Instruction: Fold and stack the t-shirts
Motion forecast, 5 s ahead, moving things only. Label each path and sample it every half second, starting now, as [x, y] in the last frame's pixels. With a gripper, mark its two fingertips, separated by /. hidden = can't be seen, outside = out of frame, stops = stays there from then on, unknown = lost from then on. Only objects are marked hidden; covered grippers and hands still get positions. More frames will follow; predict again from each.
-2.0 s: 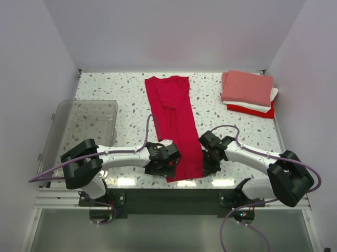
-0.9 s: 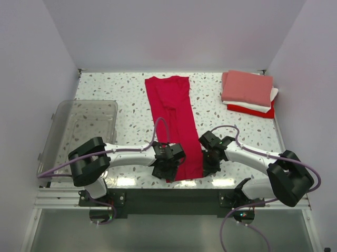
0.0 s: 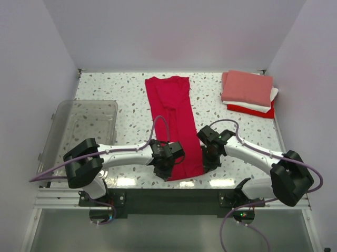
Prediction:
crimson t-shirt: [176, 127] [174, 121] [173, 115] [172, 110] stops
robot's left gripper: [166, 179]/[166, 179] [164, 164]/[164, 164] [163, 137]/[163, 137] [157, 118]/[157, 118] [156, 114]/[156, 114] [145, 97]/[160, 94] [145, 128]/[161, 127] [150, 133]/[165, 131] [149, 141]/[163, 140] [151, 139]/[162, 138] [155, 138]/[160, 137]
robot's right gripper: [205, 172]/[205, 172] [197, 159]/[198, 159] [194, 134]/[194, 134] [190, 113]/[190, 113] [188, 107]/[188, 107] [186, 93]/[198, 96] [192, 119]/[204, 121] [193, 128]/[202, 130] [194, 132]/[200, 134] stops

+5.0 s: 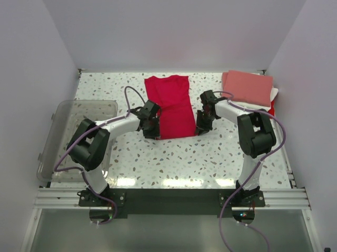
crimson t-shirt: [172, 108] [172, 108] [171, 112] [174, 123] [178, 135] [180, 138] [180, 138] [179, 133] [178, 127] stops
robot's left gripper: [155, 138]/[160, 137] [157, 139]/[157, 139] [155, 140]/[155, 140] [155, 147]/[155, 147] [161, 153]/[161, 153] [159, 146]/[159, 146] [155, 139]/[155, 139] [153, 125]/[154, 124] [140, 114]/[156, 109] [140, 128]/[156, 123] [150, 132]/[165, 128]
robot's right gripper: [195, 134]/[198, 135] [194, 136]/[194, 136] [193, 137]/[194, 137] [199, 145]/[200, 145] [206, 147]/[207, 147] [203, 136]/[203, 136] [198, 122]/[199, 122] [194, 107]/[194, 107] [189, 103]/[205, 105] [189, 115]/[204, 118] [194, 113]/[206, 117]

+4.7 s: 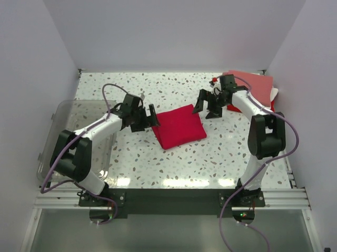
crimson t-shirt: [178, 127] [179, 127] [180, 128] [180, 131] [180, 132] [184, 125] [197, 107] [210, 89] [225, 79] [235, 77] [239, 81]
robot's left gripper: [145, 129]/[160, 125] [151, 134]/[165, 130] [157, 132]/[169, 128] [164, 133]/[170, 131] [166, 134]/[171, 132] [165, 134]/[177, 130] [155, 136]/[169, 131] [149, 145]/[163, 141] [146, 147]/[160, 142] [143, 149]/[158, 144] [141, 150]/[156, 145]
robot's right gripper: [193, 113]/[205, 117] [193, 117]/[205, 120] [191, 118]/[201, 122] [178, 127]/[188, 128] [178, 129]/[184, 130] [184, 128]/[185, 128] [195, 108]/[196, 108] [211, 86]/[212, 86] [224, 78]/[225, 78] [240, 72]/[241, 72] [241, 76]/[242, 76]

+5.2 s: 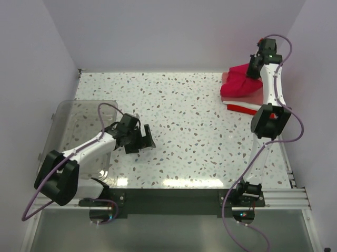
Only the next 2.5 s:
crimson t-shirt: [243, 82] [245, 85] [247, 88] stops
robot's left gripper: [139, 151]/[155, 146] [135, 148]/[152, 143] [133, 143]/[150, 138] [132, 138]/[149, 134] [132, 135]/[150, 132] [132, 134]/[150, 131]
robot's right gripper: [249, 76]/[250, 77] [254, 75]/[273, 80] [250, 75]/[269, 82] [207, 118]/[225, 119] [205, 132]/[223, 133] [205, 132]/[223, 132]

